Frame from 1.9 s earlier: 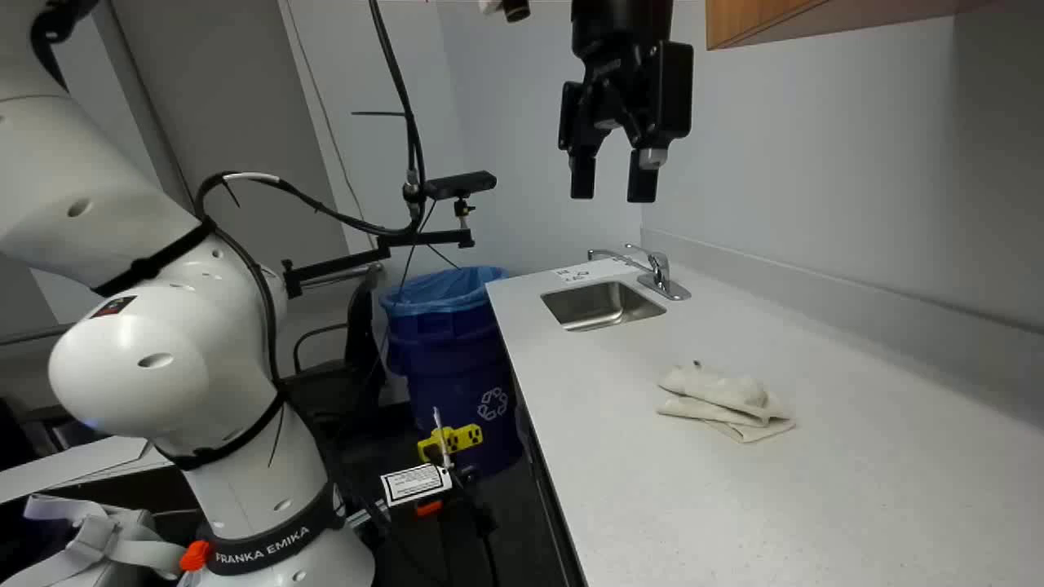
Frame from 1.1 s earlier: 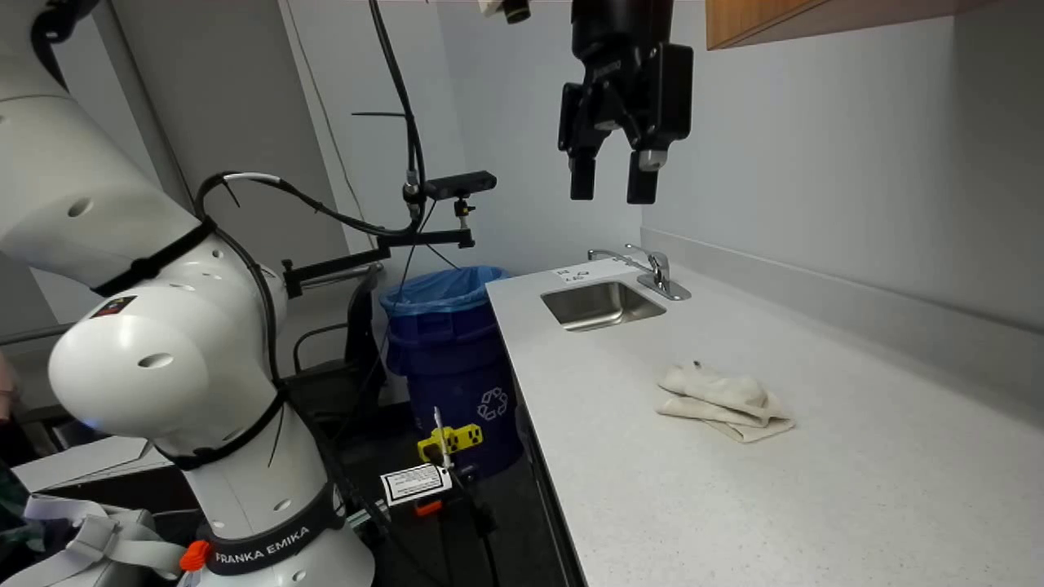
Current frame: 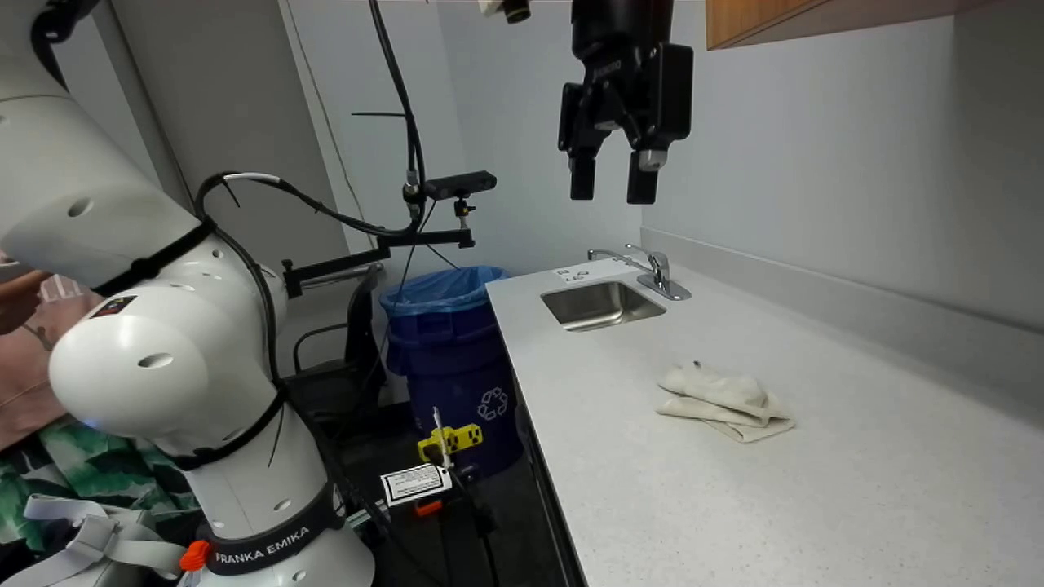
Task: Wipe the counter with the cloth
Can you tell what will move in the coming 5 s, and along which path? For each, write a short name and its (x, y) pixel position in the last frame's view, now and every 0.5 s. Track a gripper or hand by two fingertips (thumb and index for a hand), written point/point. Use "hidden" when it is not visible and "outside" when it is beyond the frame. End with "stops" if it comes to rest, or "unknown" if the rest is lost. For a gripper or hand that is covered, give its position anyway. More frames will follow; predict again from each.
gripper: (641, 202)/(586, 200) (641, 202)/(586, 200) (641, 202)/(586, 200) (641, 202)/(586, 200) (641, 202)/(586, 200) (641, 203)/(586, 201) (632, 227)/(579, 220) (623, 301)/(574, 280) (655, 362)/(607, 335) (688, 376)/(642, 352) (690, 377)/(645, 353)

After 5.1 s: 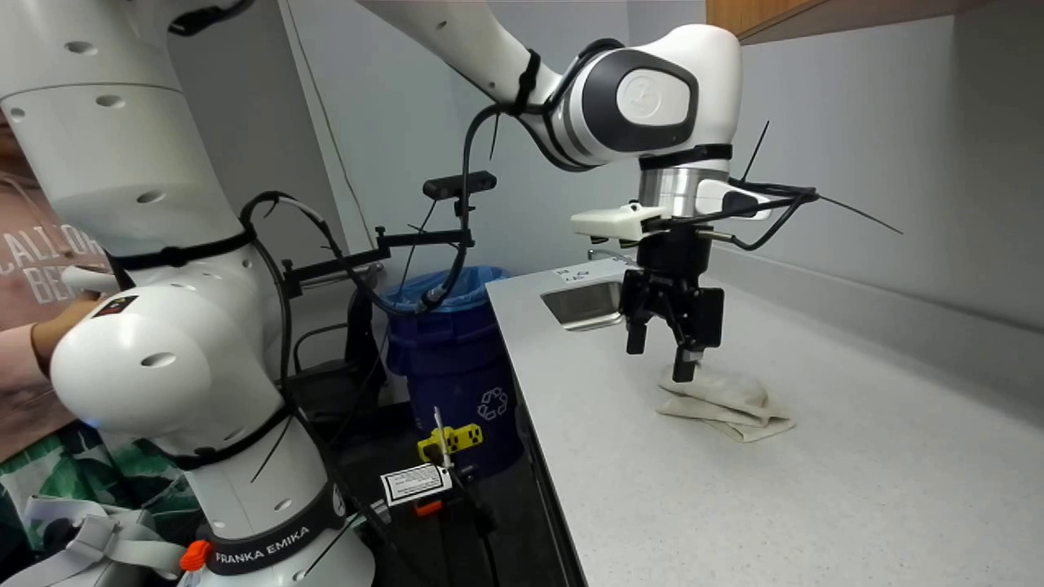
off-white cloth: (724, 403) (724, 403) (724, 403) (724, 403) (724, 403) (729, 406) (740, 413) (766, 447) (785, 492) (761, 462) (719, 407)
gripper: (683, 381)/(639, 356) (700, 396)/(651, 370) (747, 393)/(696, 370) (758, 396)/(708, 374) (750, 409)/(704, 387) (748, 407)/(719, 393) (750, 411)/(742, 407) (786, 445)/(779, 439) (814, 502)/(806, 493) (790, 473)/(783, 465) (731, 407)/(724, 402)

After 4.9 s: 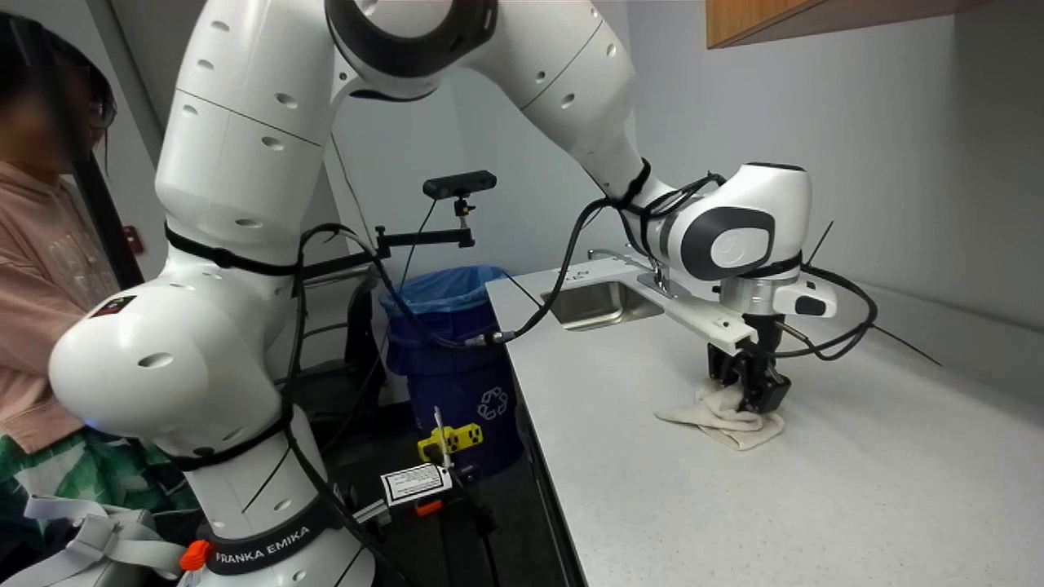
off-white cloth: (726, 416) (704, 386) (736, 405) (777, 455) (780, 482) (747, 442) (708, 397) (704, 388) (744, 411) (742, 420) (740, 429)
gripper: (744, 421)/(737, 416) (715, 389)/(708, 385) (746, 404)/(739, 400) (807, 466)/(799, 459) (811, 497)/(804, 488) (770, 445)/(763, 438) (719, 398)/(713, 394) (710, 387)/(703, 384) (766, 416)/(758, 412) (808, 470)/(800, 462) (788, 471)/(782, 462)

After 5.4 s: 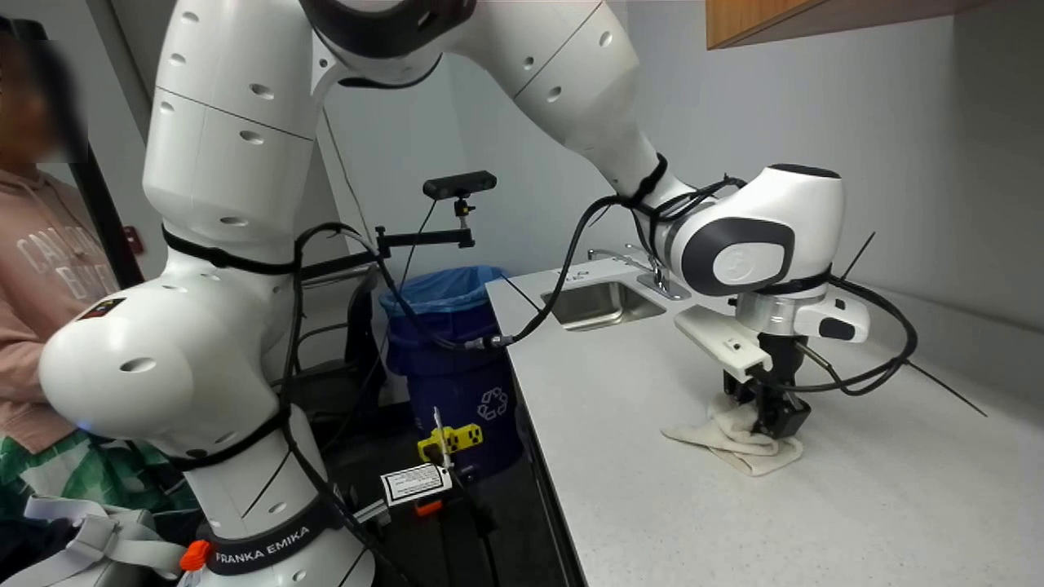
off-white cloth: (739, 437) (724, 425) (709, 413) (711, 416) (718, 417) stops
operator's hand: outside outside outside outside outside outside (68, 284)/(111, 280) (39, 263)/(88, 258) (24, 251)/(75, 246) (38, 284)/(73, 290) (52, 318)/(73, 336)
gripper: (757, 440)/(751, 434) (732, 418)/(725, 412) (721, 411)/(714, 406) (726, 415)/(719, 410) (742, 421)/(714, 402) (735, 416)/(690, 387) (720, 416)/(676, 388) (704, 410)/(661, 382) (691, 389)/(648, 364) stops

